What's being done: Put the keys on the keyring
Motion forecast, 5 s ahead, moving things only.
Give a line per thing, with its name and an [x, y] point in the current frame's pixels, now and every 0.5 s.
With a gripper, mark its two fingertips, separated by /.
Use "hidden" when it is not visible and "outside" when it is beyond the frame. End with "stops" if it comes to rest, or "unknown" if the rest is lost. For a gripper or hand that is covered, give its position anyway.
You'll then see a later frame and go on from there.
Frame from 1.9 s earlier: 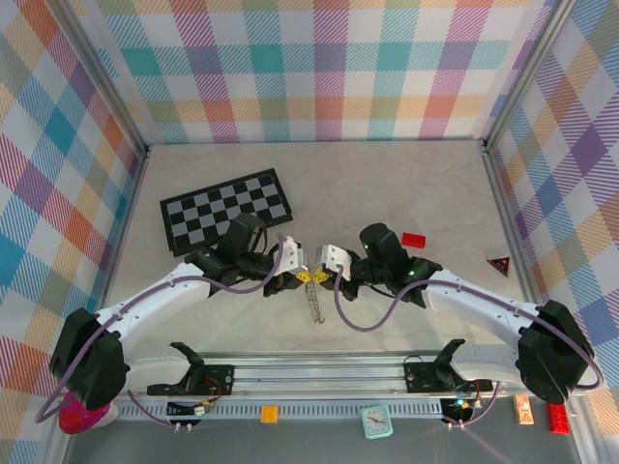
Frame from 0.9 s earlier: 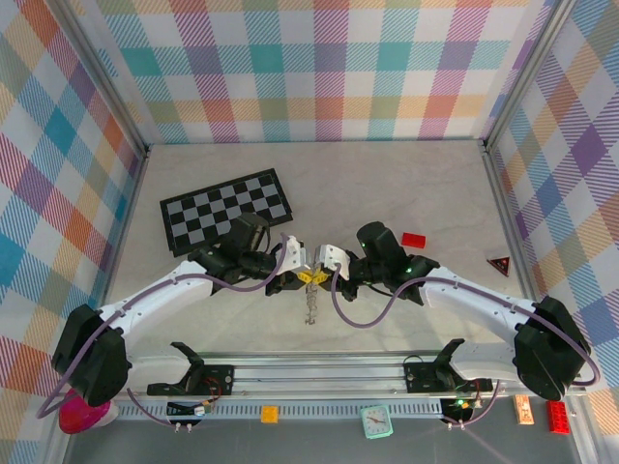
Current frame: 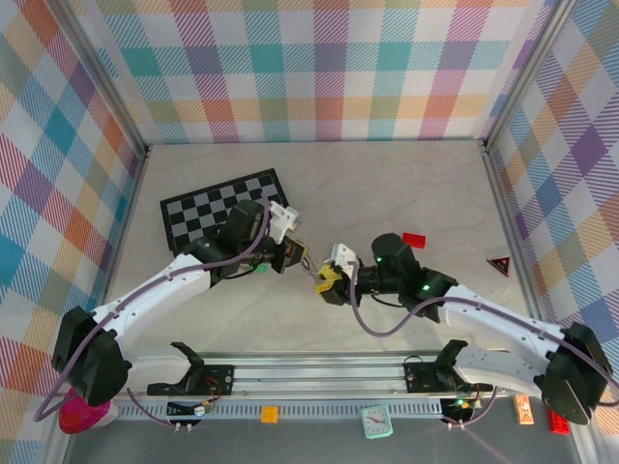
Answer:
metal keyring disc with small rings: [313, 272] [304, 260] [304, 267] [303, 267] [304, 268] [301, 270] [302, 268] [303, 269] [308, 264] stops
robot's right gripper: [314, 290]/[317, 278] [303, 285]/[310, 271] [299, 280]/[307, 265] [304, 283]/[312, 266] [301, 286]/[306, 272] [301, 274]/[303, 269] [309, 270]/[310, 269] [311, 275]/[317, 264] [317, 276]/[322, 264] [312, 274]/[317, 261] [309, 266]/[313, 257]

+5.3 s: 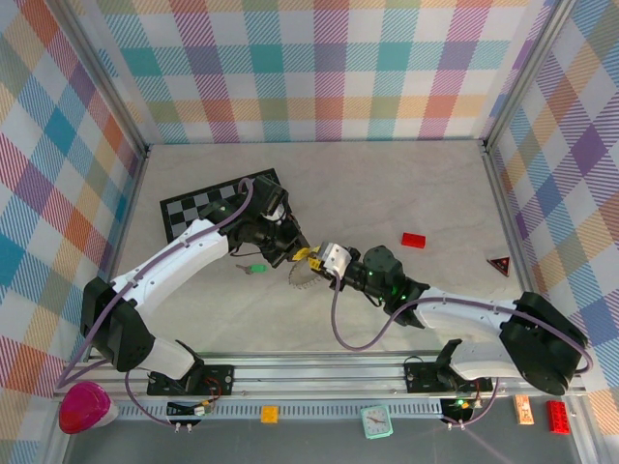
metal keyring disc with small rings: [310, 266] [312, 267] [315, 270] [320, 279] [318, 290] stops
key with black tag: [315, 261] hidden hidden hidden [322, 288] [322, 286] [321, 285] [321, 283] [322, 279] stops
robot's left gripper: [307, 252]/[307, 252] [307, 251]/[307, 251] [275, 217]/[290, 211] [286, 214]/[297, 225] [305, 253]/[306, 266] [310, 271]/[310, 283] [314, 275]/[314, 280] [315, 275]/[314, 281] [316, 275]/[316, 275] stops
robot's right gripper: [309, 259]/[313, 252] [309, 255]/[309, 254] [314, 260]/[315, 259] [318, 275]/[318, 274] [321, 281]/[321, 280] [321, 281]/[321, 280] [319, 280]/[319, 279] [318, 279]/[318, 279] [318, 281]/[320, 270] [327, 285]/[332, 268] [326, 278]/[330, 267]

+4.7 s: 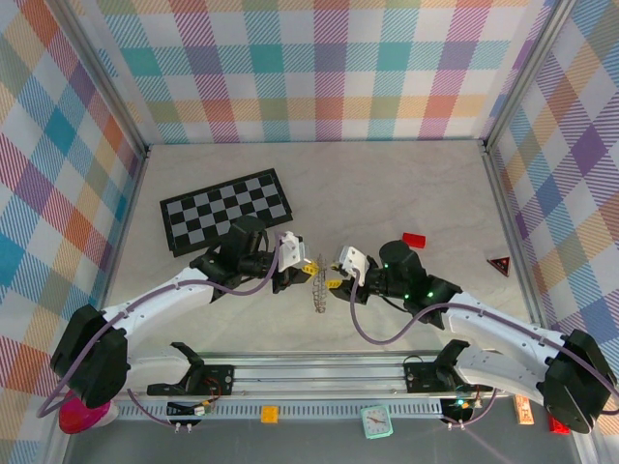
robot's right gripper: [326, 283]/[331, 269] [325, 273]/[327, 266] [325, 280]/[328, 271] [323, 279]/[325, 272] [325, 278]/[325, 277] [325, 280]/[325, 279] [326, 281]/[329, 271] [324, 278]/[325, 274] [325, 283]/[326, 282] [323, 281]/[323, 281] [324, 285]/[325, 277]

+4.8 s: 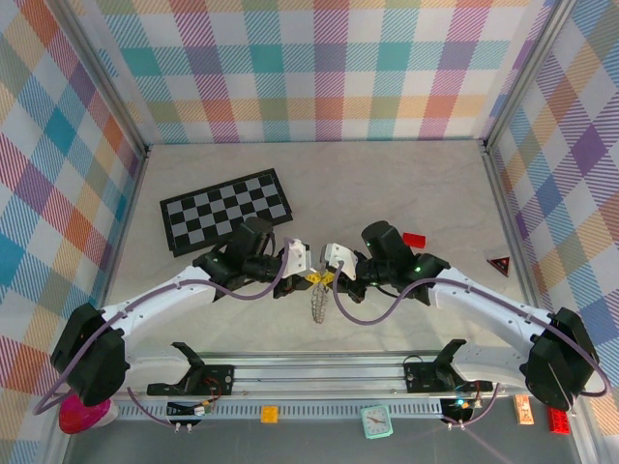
robot's left gripper: [320, 280]/[320, 280] [318, 282]/[318, 282] [320, 281]/[320, 281] [320, 280]/[320, 280] [323, 277]/[323, 277] [323, 274]/[323, 274] [323, 272]/[323, 272] [323, 272]/[323, 272] [326, 269]/[326, 269] stops
robot's right gripper: [323, 282]/[323, 281] [328, 285]/[330, 277] [326, 286]/[326, 283] [324, 286]/[325, 286] [325, 285]/[327, 278] [327, 282]/[327, 279] [325, 281]/[325, 280] [332, 288]/[337, 276] [337, 293]/[343, 280] [329, 293]/[336, 277] [325, 291]/[329, 278]

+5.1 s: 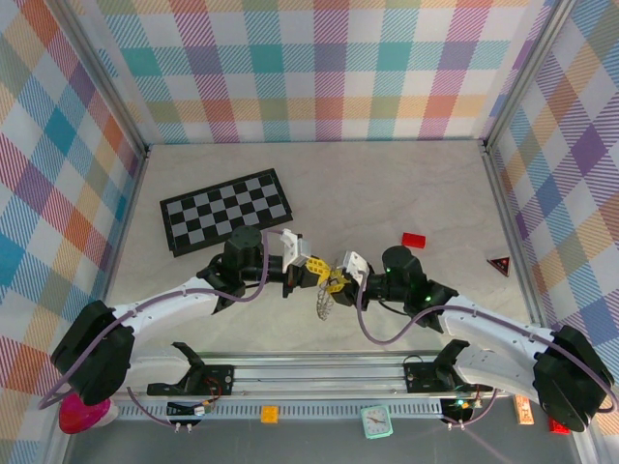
metal keyring disc with small rings: [328, 289] [331, 287] [334, 286] [338, 284] [317, 275] [292, 256] [311, 275] [326, 279] stops
key with black tag: [330, 281] hidden hidden hidden hidden hidden hidden hidden hidden [368, 287] [368, 287]
robot's left gripper: [329, 271]/[329, 271] [325, 270]/[325, 270] [322, 274]/[322, 274] [313, 251]/[319, 265] [268, 213]/[284, 221] [245, 211]/[266, 216] [240, 210]/[262, 214] [239, 209]/[260, 211] [238, 210]/[263, 213] [243, 213]/[269, 216] [253, 220]/[276, 222]
robot's right gripper: [325, 289]/[328, 280] [327, 284]/[327, 283] [330, 278]/[330, 277] [335, 276]/[335, 274] [317, 257]/[318, 255] [304, 248]/[305, 247] [342, 279]/[343, 278] [362, 288]/[362, 287] [367, 289]/[371, 277] [351, 260]/[363, 251] [335, 281]/[345, 281]

